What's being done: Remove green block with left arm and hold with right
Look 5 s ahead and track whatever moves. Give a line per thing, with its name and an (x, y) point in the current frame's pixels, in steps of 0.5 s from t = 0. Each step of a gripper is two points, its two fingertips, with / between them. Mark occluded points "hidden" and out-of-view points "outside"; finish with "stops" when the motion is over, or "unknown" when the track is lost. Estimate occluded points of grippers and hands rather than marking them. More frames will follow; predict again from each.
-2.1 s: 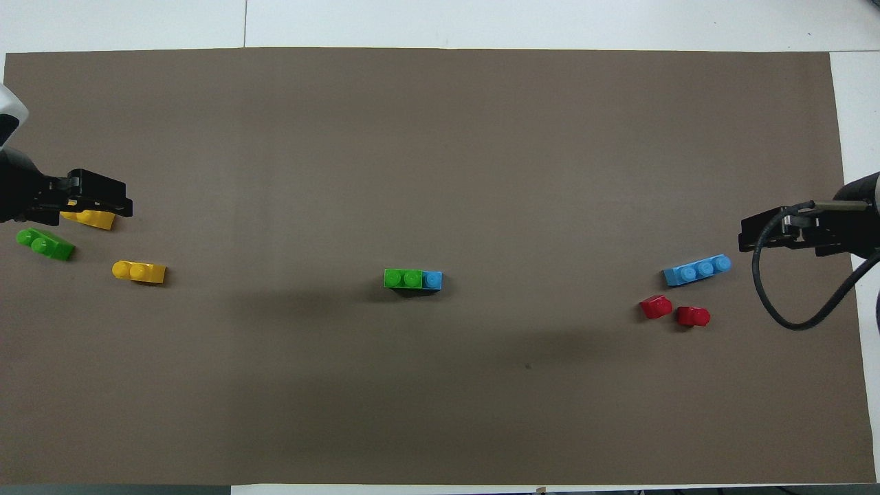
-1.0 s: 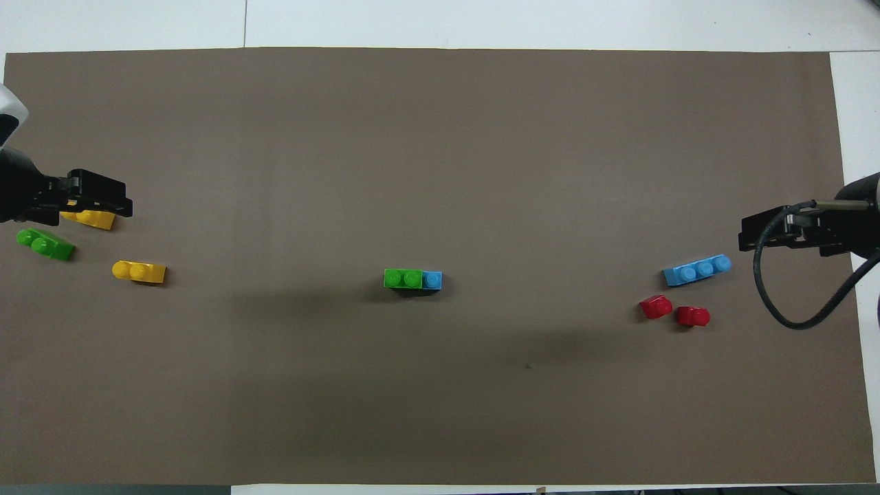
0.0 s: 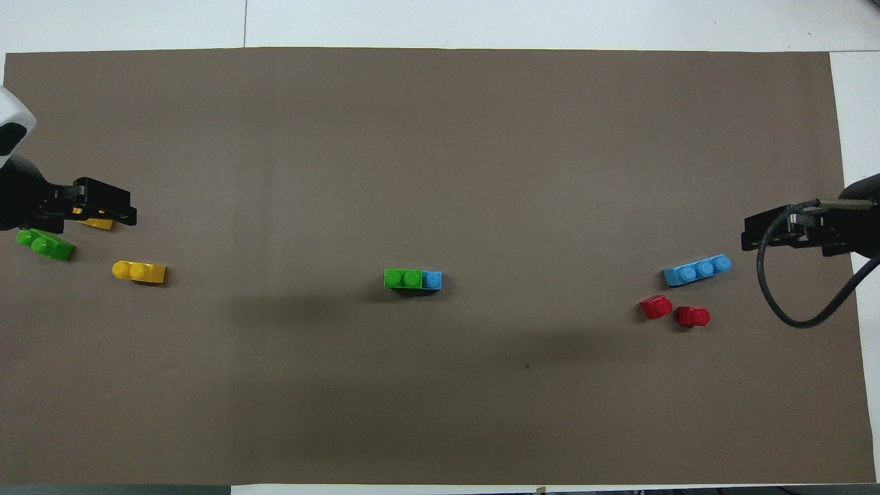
robot's left gripper: (127, 215)/(58, 223) (150, 221)/(82, 236) (196, 225)/(131, 254) (235, 227)/(182, 276) (279, 226)/(253, 289) (313, 242)/(301, 306) (351, 241)/(353, 299) (372, 238)/(377, 293) (380, 238)/(386, 291) (384, 250)/(390, 302) (390, 257)/(396, 308)
robot's right gripper: (823, 247)/(747, 242) (822, 247)/(747, 242) (822, 247)/(746, 241) (771, 253)/(711, 227) (641, 276)/(603, 227) (545, 288)/(528, 234) (503, 298)/(496, 244) (470, 301)/(469, 248) (456, 305)/(456, 255) (459, 306)/(459, 258) (450, 307)/(449, 262)

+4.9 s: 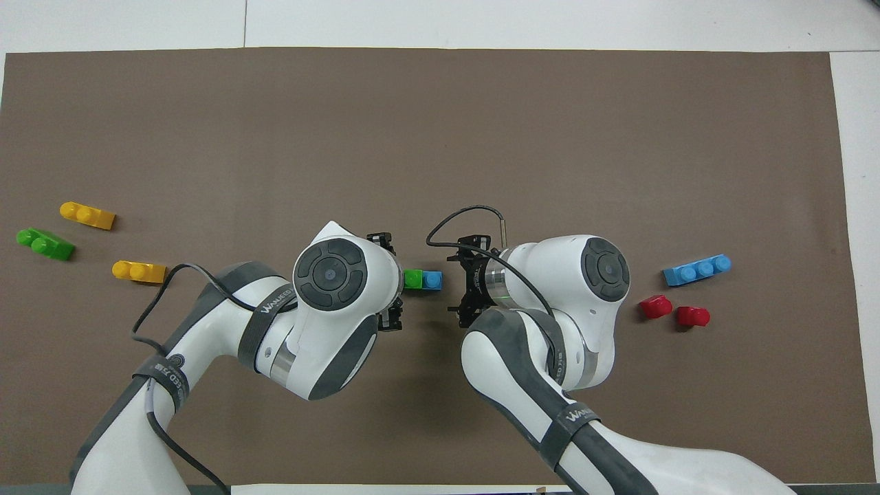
green block: (403, 279) (403, 279) (404, 282) (399, 290) (397, 292) (394, 286) (382, 280) (309, 264) (221, 249) (171, 247) (153, 232)
long blue block: (414, 282) (414, 282) (414, 286) (408, 293) (407, 293) (408, 291) (410, 290) (413, 288) (459, 256) (532, 236) (619, 230)
robot's left gripper: (389, 255)/(395, 306) (393, 260)/(399, 311) (392, 260)/(398, 310) (390, 259)/(397, 310) (393, 272)/(396, 300) (395, 278)/(396, 297) (369, 263)/(372, 283) (306, 252)/(307, 274) (214, 231)/(210, 252) (155, 231)/(147, 250) (152, 217)/(144, 235)
robot's right gripper: (451, 307)/(450, 262) (441, 308)/(441, 263) (435, 306)/(434, 274) (431, 301)/(430, 283) (431, 300)/(430, 282) (432, 298)/(431, 280) (431, 297)/(431, 280) (431, 297)/(431, 280) (466, 270)/(464, 251) (594, 231)/(587, 213) (639, 229)/(633, 212)

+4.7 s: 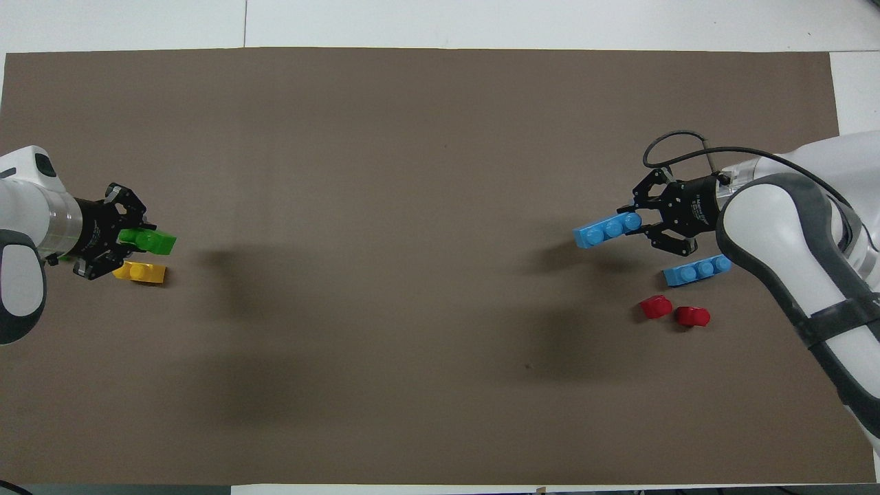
green block: (147, 241) (157, 225) (168, 212) stops
long blue block: (608, 230) (628, 230) (640, 233) stops
robot's left gripper: (147, 225)/(139, 244) (158, 210)/(151, 227) (167, 196)/(160, 212) (174, 199)/(166, 215) (174, 197)/(164, 218) (167, 175)/(138, 216) (156, 177)/(110, 207) (136, 186)/(76, 200) (109, 204)/(40, 211) (99, 227)/(24, 229) (99, 236)/(24, 235)
robot's right gripper: (629, 229)/(622, 211) (648, 230)/(642, 213) (656, 236)/(650, 219) (659, 237)/(654, 220) (665, 247)/(655, 209) (687, 246)/(664, 198) (764, 242)/(710, 208) (824, 252)/(751, 249) (841, 254)/(766, 258) (857, 246)/(779, 251) (857, 241)/(779, 242)

